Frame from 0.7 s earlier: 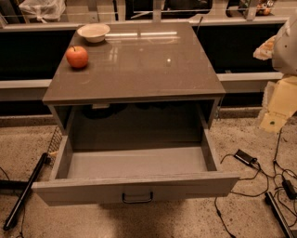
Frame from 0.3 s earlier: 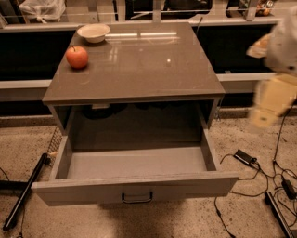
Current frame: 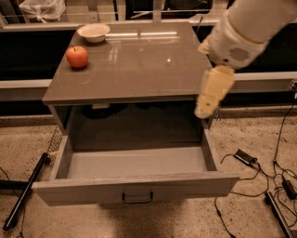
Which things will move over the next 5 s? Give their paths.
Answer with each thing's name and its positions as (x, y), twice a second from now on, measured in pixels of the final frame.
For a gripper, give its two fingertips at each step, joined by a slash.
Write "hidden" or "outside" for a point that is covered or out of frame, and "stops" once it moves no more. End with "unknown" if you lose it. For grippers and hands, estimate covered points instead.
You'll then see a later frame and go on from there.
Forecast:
robot gripper with yellow fingers: (201, 116)/(198, 111) (122, 96)/(119, 91) (95, 89)/(93, 85) (98, 86)/(96, 82) (100, 83)/(98, 79) (88, 73)/(89, 65) (76, 64)/(81, 52) (71, 62)/(76, 50) (65, 59)/(71, 48) (64, 63)/(71, 50) (63, 62)/(70, 51)

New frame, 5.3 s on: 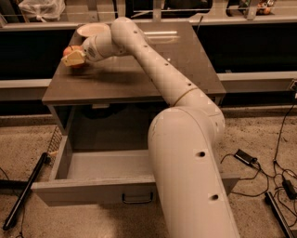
red apple: (75, 57) (85, 41) (109, 23) (118, 28) (123, 42) (130, 73) (151, 114) (146, 117) (138, 137) (138, 139) (140, 143)
robot gripper with yellow fingers: (63, 61)/(69, 51) (74, 47)/(79, 35) (97, 30)/(103, 15) (105, 35)/(111, 20) (110, 50)/(116, 33) (117, 81)/(124, 63) (139, 123)/(145, 103) (134, 128)/(140, 107) (130, 149)/(134, 128) (130, 150)/(134, 129) (133, 155)/(135, 134)

